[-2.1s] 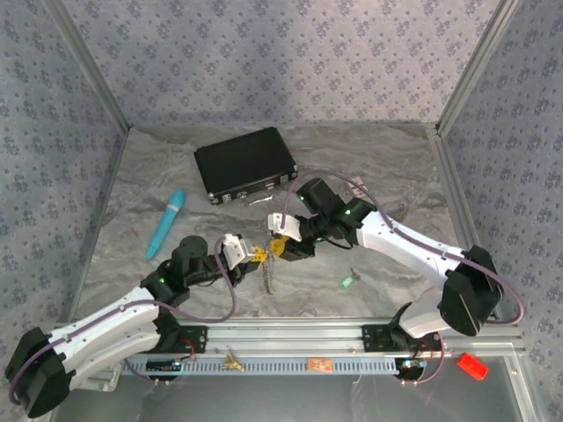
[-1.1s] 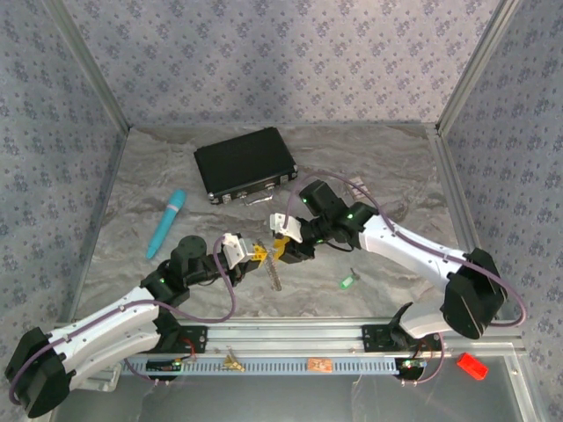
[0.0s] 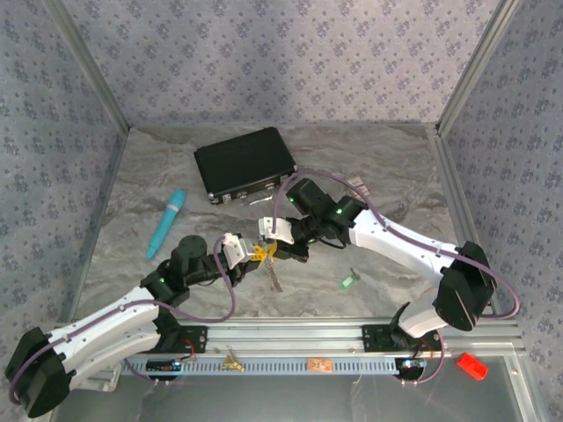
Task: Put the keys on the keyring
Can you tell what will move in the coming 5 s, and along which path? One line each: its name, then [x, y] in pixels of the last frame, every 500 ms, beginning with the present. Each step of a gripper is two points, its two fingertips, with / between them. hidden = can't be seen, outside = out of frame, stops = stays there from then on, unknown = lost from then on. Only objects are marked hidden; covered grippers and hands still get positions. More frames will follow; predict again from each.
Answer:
large metal keyring plate: [271, 266] [272, 266] [270, 266] [269, 266] [268, 267] [270, 267] [272, 266] [274, 266] [269, 259] [233, 267] [248, 264]
key with green tag: hidden hidden hidden hidden hidden hidden hidden hidden hidden [223, 260] [250, 248]
key with yellow tag: hidden hidden hidden hidden hidden hidden hidden hidden hidden [216, 262] [242, 249]
robot's left gripper: [266, 254]/[266, 254] [266, 254]/[266, 254] [267, 253]/[267, 253] [266, 253]/[266, 253] [266, 252]/[266, 252] [265, 252]/[265, 252] [265, 251]/[265, 251] [264, 250]/[265, 252] [240, 225]/[258, 251] [175, 209]/[211, 217] [179, 212]/[214, 215]
robot's right gripper: [270, 254]/[270, 254] [275, 255]/[274, 249] [271, 256]/[271, 256] [277, 262]/[278, 252] [269, 265]/[270, 253] [267, 261]/[269, 251] [273, 251]/[273, 250] [273, 248]/[273, 247] [271, 244]/[271, 243] [241, 245]/[241, 245] [270, 235]/[271, 235]

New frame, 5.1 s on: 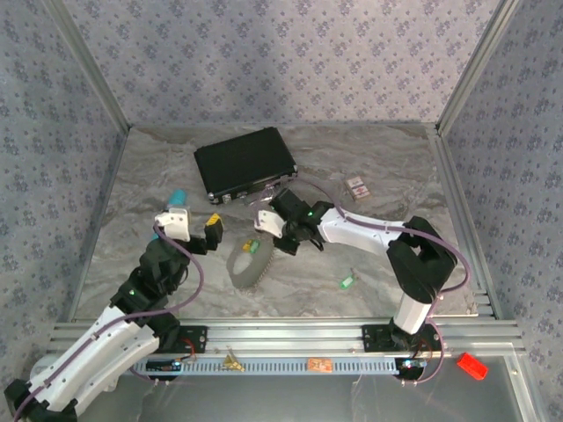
large metal keyring plate: [251, 263] [261, 266] [261, 266] [262, 266] [262, 266] [262, 264] [263, 262] [263, 260] [264, 251] [258, 251] [259, 251]
key with green tag: [255, 245] [271, 251] [271, 251] [271, 251] [272, 251] [272, 250] [273, 248] [274, 246] [271, 247] [254, 259] [260, 263]
key with yellow tag: [247, 246] [259, 249] [259, 249] [259, 249] [259, 249] [260, 248] [262, 247] [264, 246] [259, 244] hidden [246, 255]
key with yellow tag: hidden hidden hidden hidden [289, 251] [290, 250] [291, 250] [293, 250] [294, 252] [266, 264] [270, 258]
robot's left gripper: [181, 213]/[215, 216] [182, 221]/[215, 218] [202, 259]/[227, 251] [221, 288]/[235, 279] [230, 287]/[237, 281] [234, 288]/[238, 285] [237, 286]/[238, 284] [236, 281]/[236, 281] [249, 244]/[249, 244] [256, 232]/[256, 232] [256, 230]/[256, 230]
robot's right gripper: [278, 240]/[278, 240] [290, 250]/[294, 240] [287, 254]/[295, 248] [296, 247]/[303, 243] [296, 250]/[303, 246] [296, 250]/[303, 247] [296, 250]/[303, 247] [296, 249]/[303, 246] [308, 224]/[316, 221] [301, 208]/[308, 203] [282, 236]/[285, 227]

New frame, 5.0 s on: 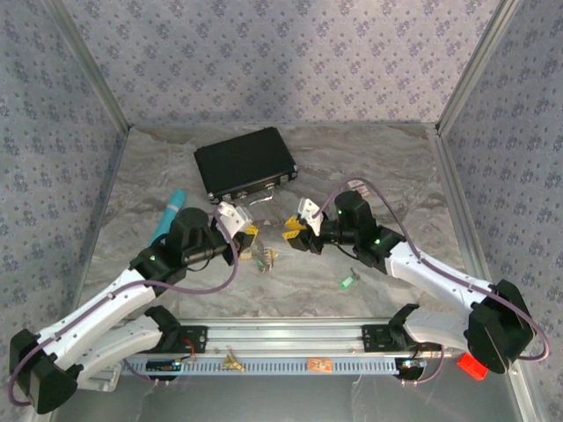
large metal keyring plate: [259, 251] [261, 254] [263, 253] [268, 255] [270, 258] [269, 258] stops
key with green tag: [260, 263] hidden hidden hidden hidden [277, 261] stops
key with yellow tag: [246, 255] [250, 254] [254, 255] [259, 263] [261, 266] [261, 265] stops
key with yellow tag: [270, 258] [273, 261] [273, 263] [277, 271] [280, 276] stops
robot's left gripper: [256, 230]/[256, 230] [255, 229]/[255, 229] [263, 235]/[263, 235] [266, 237]/[266, 237] [266, 238]/[266, 238] [268, 238]/[268, 238] [269, 239]/[269, 239] [256, 233]/[265, 249] [261, 243]/[266, 253] [267, 251]/[267, 251] [263, 252]/[263, 252]
robot's right gripper: [283, 236]/[285, 227] [271, 238]/[273, 230] [267, 247]/[267, 239] [268, 245]/[268, 239] [272, 242]/[273, 234] [271, 248]/[271, 241] [269, 244]/[269, 244] [273, 244]/[273, 244] [271, 252]/[271, 252] [272, 253]/[271, 248] [271, 253]/[271, 244]

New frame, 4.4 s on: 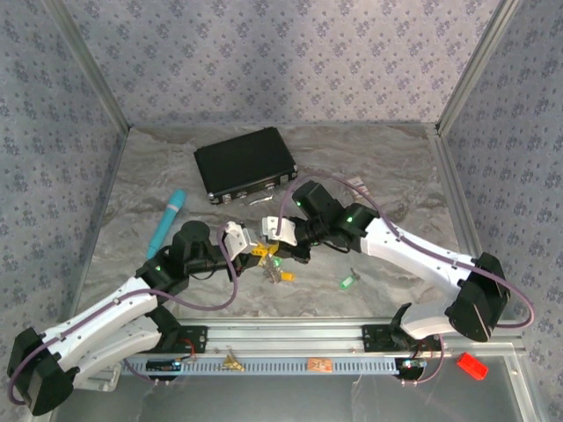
robot's right gripper: [270, 252]/[270, 251] [274, 255]/[275, 246] [265, 252]/[265, 249] [267, 249]/[267, 249] [265, 255]/[265, 255] [268, 256]/[268, 246] [312, 238]/[322, 232] [344, 265]/[357, 266] [345, 274]/[360, 278] [332, 261]/[346, 264] [343, 274]/[353, 277]

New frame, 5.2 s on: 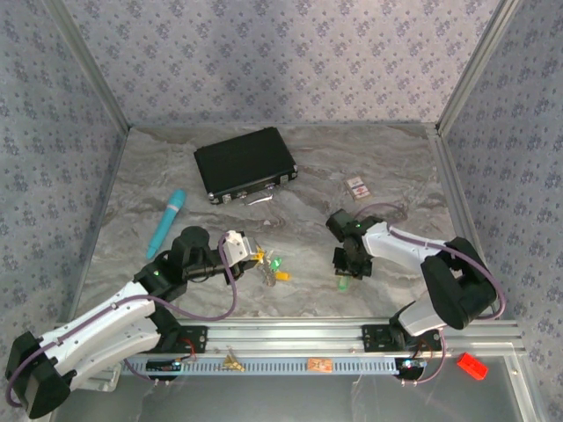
robot's right gripper: [343, 274]/[350, 276] [339, 267]/[345, 268] [336, 266]/[346, 267] [336, 263]/[346, 264] [330, 218]/[339, 211] [345, 266]/[345, 256] [345, 276]/[344, 267] [341, 271]/[340, 261] stops

